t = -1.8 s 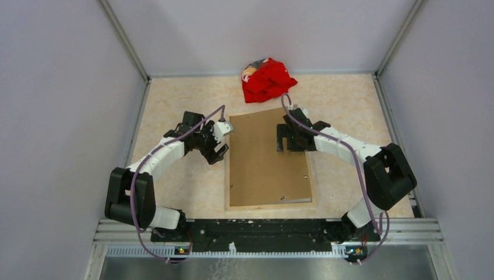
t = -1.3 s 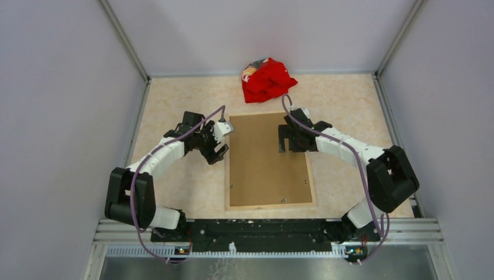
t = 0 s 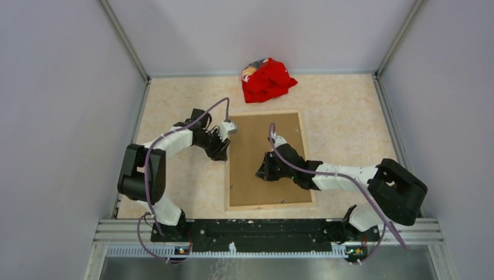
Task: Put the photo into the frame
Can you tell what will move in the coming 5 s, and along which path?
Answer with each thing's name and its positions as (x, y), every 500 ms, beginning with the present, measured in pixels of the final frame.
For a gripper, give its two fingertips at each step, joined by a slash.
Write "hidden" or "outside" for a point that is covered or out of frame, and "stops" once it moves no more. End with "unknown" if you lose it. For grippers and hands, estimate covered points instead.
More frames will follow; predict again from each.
robot's left gripper: (225, 155)/(227, 159) (226, 159)/(227, 160) (226, 159)/(226, 159) (226, 159)/(226, 159) (226, 159)/(226, 159) (226, 159)/(226, 159) (226, 158)/(226, 158) (226, 158)/(226, 158) (226, 158)/(226, 158) (226, 158)/(226, 158) (224, 142)/(224, 142)
robot's right gripper: (256, 173)/(256, 173) (238, 181)/(238, 181) (234, 186)/(234, 186) (234, 188)/(234, 188) (232, 186)/(232, 186) (231, 185)/(231, 185) (229, 175)/(229, 175) (234, 179)/(234, 179) (232, 181)/(232, 181) (231, 181)/(231, 181) (245, 138)/(246, 138)

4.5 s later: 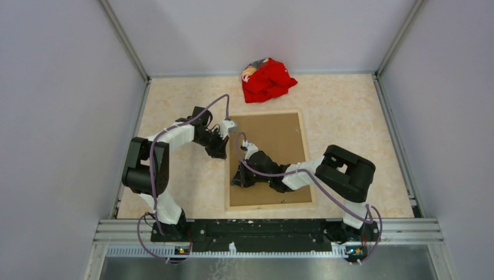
robot's left gripper: (226, 158)/(226, 158) (224, 141)/(225, 142) (228, 142)/(228, 142) (228, 142)/(228, 142) (228, 142)/(228, 142) (228, 142)/(228, 142) (228, 142)/(228, 142) (227, 142)/(227, 142) (225, 143)/(227, 145) stops
robot's right gripper: (231, 181)/(231, 181) (245, 136)/(246, 136) (237, 133)/(239, 134) (234, 132)/(236, 133) (232, 131)/(234, 132) (231, 131)/(233, 131) (229, 131)/(231, 131) (231, 125)/(235, 126) (258, 113)/(263, 114) (254, 121)/(255, 121) (250, 120)/(250, 120)

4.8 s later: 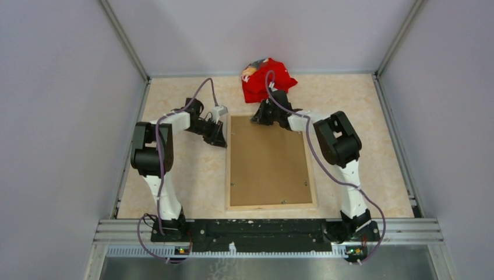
wooden picture frame: (269, 160) (269, 160) (269, 160) (269, 160) (269, 160) (269, 160) (264, 160) (253, 160) (251, 159) (251, 154) (256, 155)
brown backing board: (269, 160) (269, 160) (269, 160) (269, 160) (269, 160) (269, 160) (264, 160) (253, 160) (251, 159) (251, 154) (256, 155)
robot's left gripper: (226, 145)/(227, 146) (226, 145)/(227, 146) (226, 145)/(227, 146) (226, 146)/(227, 147) (222, 149)/(224, 150) (217, 167)/(218, 169) (222, 176)/(223, 179) (224, 192)/(225, 195) (231, 179)/(232, 193) (193, 126)/(199, 133) (194, 142)/(195, 143)
robot's right gripper: (251, 121)/(251, 121) (249, 120)/(249, 120) (249, 119)/(249, 119) (249, 116)/(249, 116) (253, 108)/(259, 111) (296, 121)/(312, 130) (273, 113)/(289, 120) (230, 110)/(246, 113) (238, 111)/(256, 112) (288, 152)/(308, 157) (291, 163)/(308, 173)

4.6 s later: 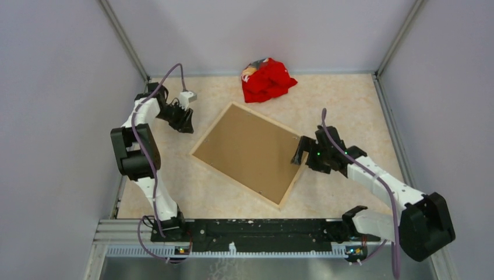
wooden picture frame: (251, 153) (257, 156) (264, 159) stops
brown backing board: (251, 153) (257, 156) (264, 159) stops
robot's left gripper: (189, 128)/(194, 132) (196, 145)/(197, 145) (207, 174)/(208, 176) (203, 156)/(205, 158) (207, 164)/(209, 164) (210, 164)/(211, 165) stops
robot's right gripper: (292, 161)/(312, 167) (291, 160)/(308, 170) (299, 136)/(314, 148) (299, 118)/(316, 126) (238, 168)/(251, 168) (214, 177)/(226, 178) (211, 176)/(222, 178) (209, 178)/(220, 180) stops

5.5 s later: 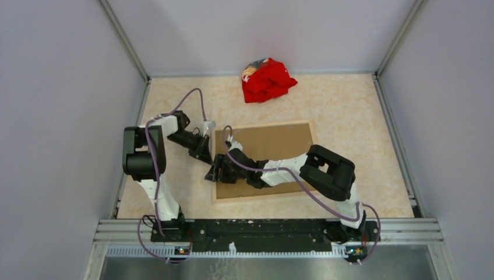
robot's left gripper: (213, 163)/(213, 163) (213, 163)/(213, 163) (213, 163)/(213, 163) (213, 163)/(213, 163) (212, 163)/(212, 163) (212, 163)/(212, 163) (212, 163)/(212, 163) (212, 163)/(212, 163) (212, 163)/(212, 163) (211, 163)/(211, 163) (205, 174)/(205, 175)
robot's right gripper: (206, 177)/(216, 178) (212, 179)/(222, 180) (209, 177)/(219, 178) (209, 176)/(219, 176) (209, 176)/(219, 176) (210, 176)/(219, 176) (210, 175)/(219, 176) (211, 175)/(220, 177) (210, 175)/(218, 177) (227, 164)/(237, 166) (307, 119)/(324, 130)

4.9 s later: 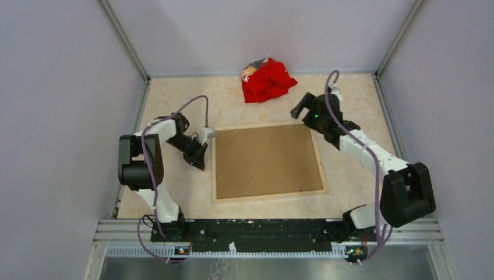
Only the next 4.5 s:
wooden picture frame: (266, 160) (262, 162) (253, 166) (246, 164) (247, 156) (248, 152) (255, 157) (260, 160) stops
brown backing board: (266, 160) (262, 162) (253, 166) (246, 164) (247, 155) (248, 151) (255, 156) (260, 160) stops
robot's left gripper: (204, 169)/(205, 169) (210, 178)/(211, 179) (212, 196)/(212, 197) (218, 209)/(218, 210) (224, 177)/(224, 180) (196, 141)/(196, 141) (201, 153)/(201, 153) (217, 181)/(217, 181) (218, 168)/(219, 169) (223, 164)/(223, 164)
robot's right gripper: (291, 112)/(308, 122) (301, 126)/(318, 136) (268, 109)/(286, 115) (231, 113)/(249, 116) (252, 128)/(272, 130) (282, 148)/(302, 153) (280, 149)/(299, 157) (289, 146)/(307, 154) (269, 141)/(285, 145) (237, 173)/(251, 171)

